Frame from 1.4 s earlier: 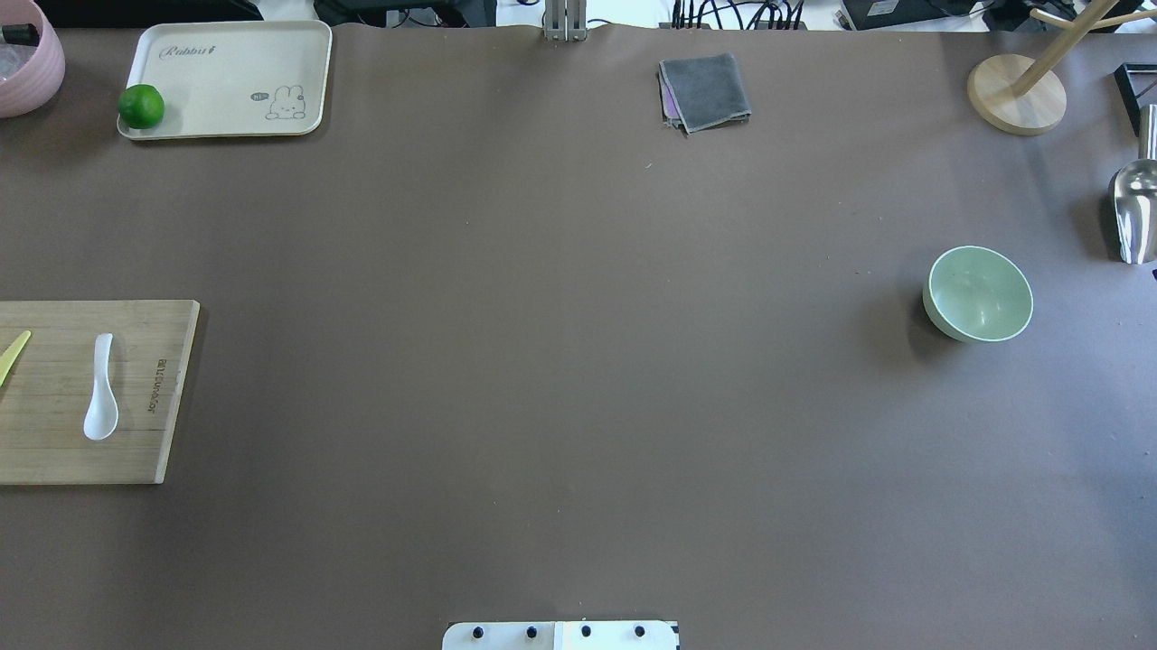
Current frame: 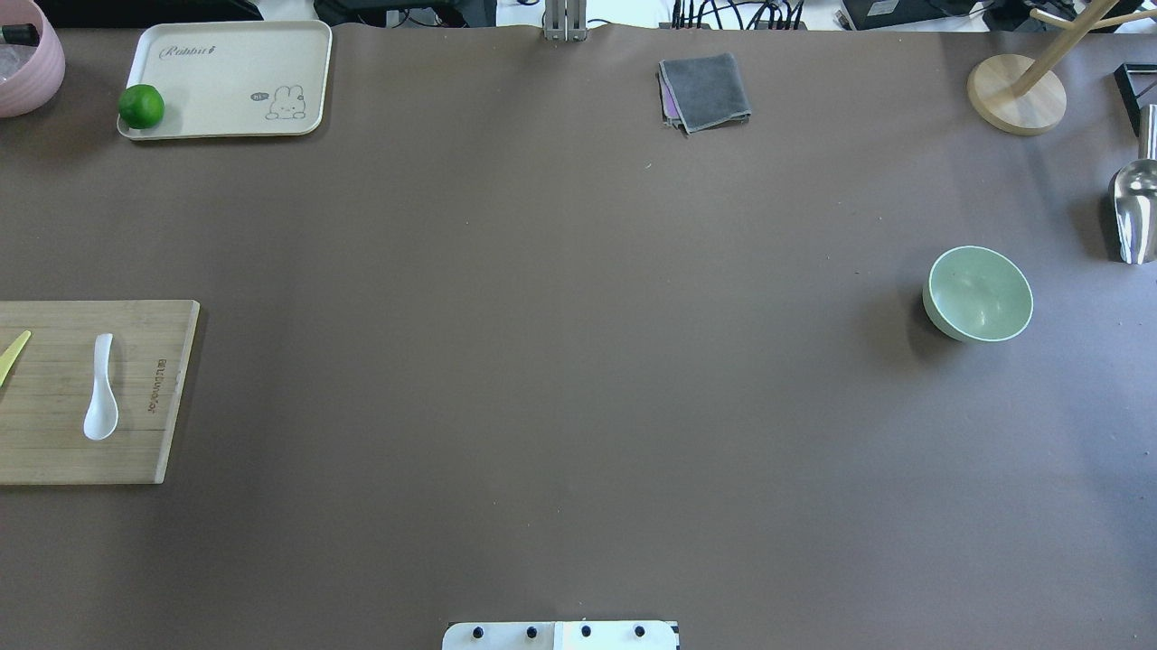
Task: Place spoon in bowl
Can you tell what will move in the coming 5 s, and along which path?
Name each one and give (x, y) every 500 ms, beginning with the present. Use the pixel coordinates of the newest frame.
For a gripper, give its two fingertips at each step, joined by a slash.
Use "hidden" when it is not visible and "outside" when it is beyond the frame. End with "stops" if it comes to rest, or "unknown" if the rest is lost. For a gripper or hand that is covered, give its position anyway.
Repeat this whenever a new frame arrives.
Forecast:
light green bowl: (978, 294) (978, 294) (978, 294) (978, 294) (978, 294) (978, 294) (978, 294) (973, 292) (879, 275) (693, 327) (630, 353)
robot's left gripper: outside outside outside outside outside outside outside outside outside (45, 310)/(109, 307) (90, 344)/(147, 343)
robot's right gripper: outside outside (1152, 292)/outside (1112, 285)/outside (1070, 269)/(1121, 256) (1023, 274)/(1072, 261) (1000, 291)/(1045, 278) (1003, 292)/(1011, 290) (918, 276)/(921, 276) (720, 335)/(723, 336) (641, 380)/(644, 381)

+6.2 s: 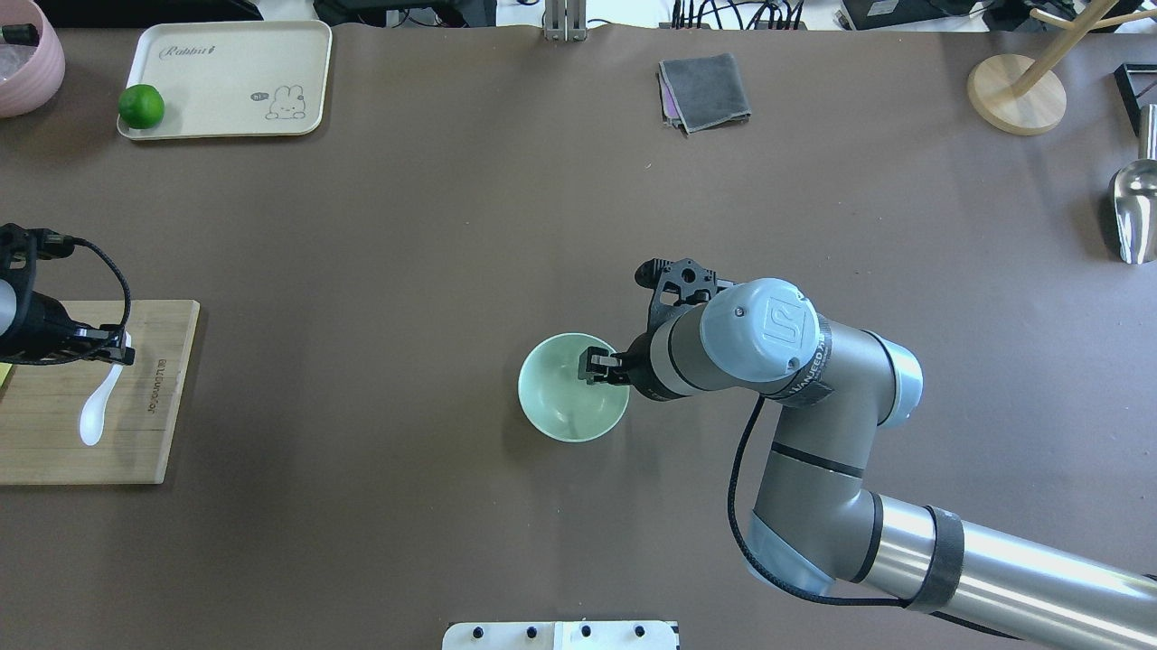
white ceramic spoon: (103, 395) (254, 385) (405, 374) (556, 364) (572, 366) (576, 369) stops
robot's left gripper: (125, 356)/(131, 356) (206, 319)/(211, 318) (418, 289)/(424, 287) (541, 290)/(551, 285) (495, 300)/(556, 275) (315, 256)/(377, 247) (20, 217)/(81, 234) outside outside outside outside
robot's right gripper: (592, 378)/(636, 384) (634, 348)/(699, 359) (787, 295)/(851, 299) (854, 279)/(918, 279) (876, 275)/(940, 274) (980, 231)/(1043, 226) (1145, 199)/outside outside outside outside outside

